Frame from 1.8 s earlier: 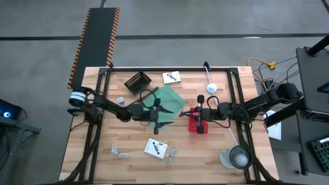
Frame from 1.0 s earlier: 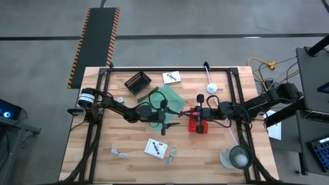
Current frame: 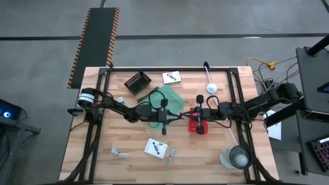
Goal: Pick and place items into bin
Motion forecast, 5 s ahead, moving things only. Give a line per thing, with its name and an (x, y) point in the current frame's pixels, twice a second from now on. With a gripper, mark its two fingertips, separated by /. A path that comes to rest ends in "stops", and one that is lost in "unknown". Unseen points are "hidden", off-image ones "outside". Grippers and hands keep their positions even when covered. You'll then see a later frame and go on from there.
black bundled cable: (180, 115) (180, 115) (178, 115) (176, 112) (173, 104) (170, 94) (167, 97) (163, 99) (159, 102) (153, 106) (153, 107)
robot's left gripper: (181, 117)/(181, 118) (180, 117)/(180, 118) (175, 118)/(175, 118) (173, 113)/(173, 114) (171, 107)/(171, 107) (165, 100)/(165, 100) (161, 101)/(161, 101) (158, 101)/(158, 102) (157, 106)/(158, 106) (151, 107)/(151, 107) (150, 108)/(150, 109)
robot's right gripper: (182, 114)/(182, 114) (182, 114)/(182, 110) (183, 114)/(184, 108) (189, 118)/(190, 114) (200, 116)/(200, 113) stops

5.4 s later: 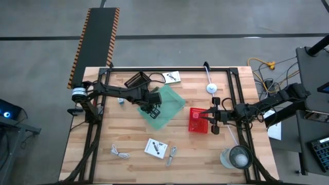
robot's left gripper: (150, 109)/(150, 109) (150, 111)/(151, 111) (150, 110)/(151, 111) (151, 108)/(154, 112) (156, 108)/(159, 112) (159, 110)/(161, 116) (162, 117)/(163, 122) (159, 131)/(158, 138) (145, 146)/(144, 153) (134, 153)/(132, 161) (126, 151)/(125, 158)

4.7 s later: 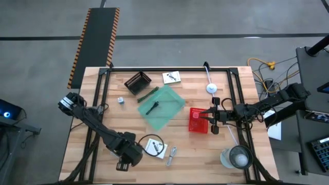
white bundled cable: (120, 153) hidden hidden hidden hidden hidden (121, 153) (126, 151) (135, 148) (148, 138) (164, 121)
robot's left gripper: (131, 153)/(129, 160) (124, 153)/(123, 159) (123, 152)/(122, 159) (124, 152)/(123, 159) (125, 153)/(124, 160) (124, 157)/(124, 158) (130, 159)/(130, 160) (136, 157)/(136, 158) (143, 149)/(143, 149) (159, 142)/(159, 142) (174, 123)/(174, 123)

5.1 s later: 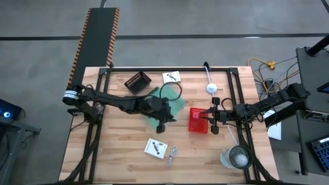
white bundled cable: (168, 118) (163, 111) (159, 106) (155, 110) stops
robot's left gripper: (176, 119)/(176, 119) (174, 103)/(174, 103) (165, 101)/(165, 102) (161, 108)/(161, 108) (161, 105)/(161, 106) (165, 105)/(165, 105) (161, 107)/(161, 107) (160, 108)/(160, 108) (160, 108)/(161, 109) (161, 106)/(163, 109) (167, 106)/(169, 110)

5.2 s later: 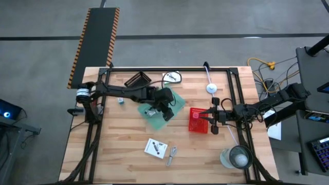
robot's left gripper: (170, 109)/(172, 113) (175, 132)/(176, 137) (171, 149)/(173, 154) (171, 149)/(175, 152) (176, 150)/(180, 153) (171, 149)/(176, 152) (172, 151)/(177, 154) (173, 150)/(177, 153) (170, 149)/(174, 152) (170, 149)/(173, 150) (174, 148)/(175, 148)

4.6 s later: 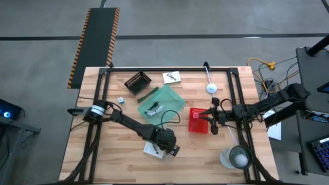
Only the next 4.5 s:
light grey bundled cable: (169, 152) (171, 151) (184, 145) (183, 129) (173, 119) (163, 108) (161, 109) stops
robot's left gripper: (171, 150)/(172, 150) (176, 147)/(176, 148) (188, 143)/(189, 144) (185, 127)/(185, 128) (169, 104)/(170, 104) (168, 104)/(168, 105) (166, 108)/(167, 108) (166, 111)/(166, 112) (166, 112)/(168, 113) (170, 108)/(172, 112)

